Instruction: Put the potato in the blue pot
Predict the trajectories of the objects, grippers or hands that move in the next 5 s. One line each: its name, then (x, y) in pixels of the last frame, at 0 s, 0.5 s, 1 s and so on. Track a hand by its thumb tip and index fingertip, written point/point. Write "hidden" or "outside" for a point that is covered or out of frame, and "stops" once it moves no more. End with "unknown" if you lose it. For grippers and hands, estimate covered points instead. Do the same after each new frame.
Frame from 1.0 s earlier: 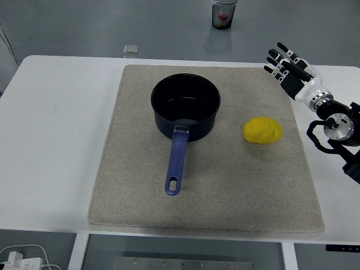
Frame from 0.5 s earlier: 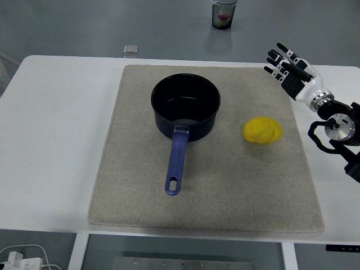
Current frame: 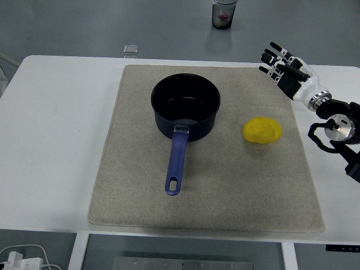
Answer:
yellow potato: (262, 130) (262, 130) (262, 130) (262, 130) (262, 130) (262, 130) (262, 130) (262, 130) (261, 129) (262, 129) (262, 120)
black and white robot hand: (263, 55)/(271, 43) (260, 60)/(269, 45) (260, 65)/(270, 48) (255, 72)/(262, 48) (244, 96)/(242, 63) (252, 119)/(243, 84) (262, 139)/(245, 105) (264, 143)/(246, 109) (263, 140)/(248, 113) (263, 139)/(249, 115) (263, 132)/(250, 107)

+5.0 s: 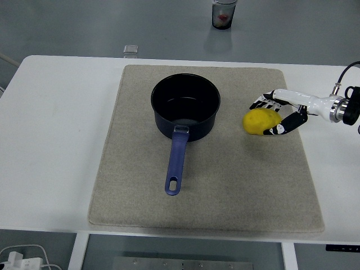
yellow potato: (262, 121) (257, 94) (235, 72) (198, 75) (179, 84) (181, 88) (181, 99) (177, 115) stops
black and white robot hand: (263, 133)/(250, 109) (258, 106)/(245, 79) (237, 84)/(224, 55) (201, 88)/(187, 59) (182, 96)/(167, 68) (184, 100)/(170, 72) (185, 106)/(171, 77) (187, 96)/(174, 58) (203, 68)/(200, 35) (230, 53)/(235, 31) (248, 44)/(257, 29)

